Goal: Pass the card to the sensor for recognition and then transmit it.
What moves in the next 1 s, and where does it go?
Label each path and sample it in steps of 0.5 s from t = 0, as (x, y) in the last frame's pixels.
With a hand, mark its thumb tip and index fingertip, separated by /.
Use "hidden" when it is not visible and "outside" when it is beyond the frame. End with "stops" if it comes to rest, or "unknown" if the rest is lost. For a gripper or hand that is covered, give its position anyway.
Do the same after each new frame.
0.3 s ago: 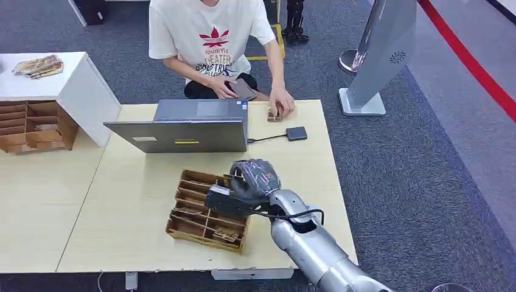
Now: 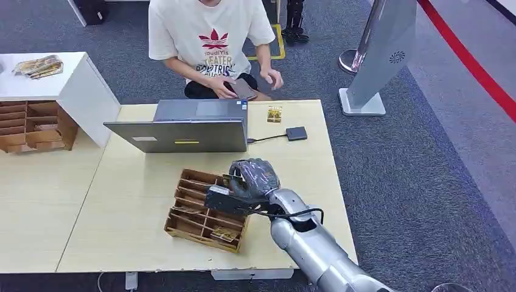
thin gold card: (228, 177) (226, 173) (222, 165)
gloved robot hand: (231, 180)/(231, 173) (228, 176)/(228, 169) (224, 168)/(225, 162)
human hand on the right: (271, 82)/(274, 88) (244, 80)/(252, 86) (245, 81)/(252, 87)

